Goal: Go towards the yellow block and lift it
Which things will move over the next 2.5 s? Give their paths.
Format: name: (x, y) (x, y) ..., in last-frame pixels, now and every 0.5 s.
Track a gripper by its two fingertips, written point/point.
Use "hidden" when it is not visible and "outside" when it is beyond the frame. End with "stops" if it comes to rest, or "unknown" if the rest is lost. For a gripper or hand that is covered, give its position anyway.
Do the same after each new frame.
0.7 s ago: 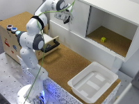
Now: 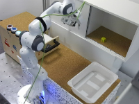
gripper: (79, 26)/(73, 23) (90, 32)/(84, 29) (98, 36)/(92, 34) (102, 38)/(96, 35) (105, 38)/(98, 35) (107, 39)/(100, 36)

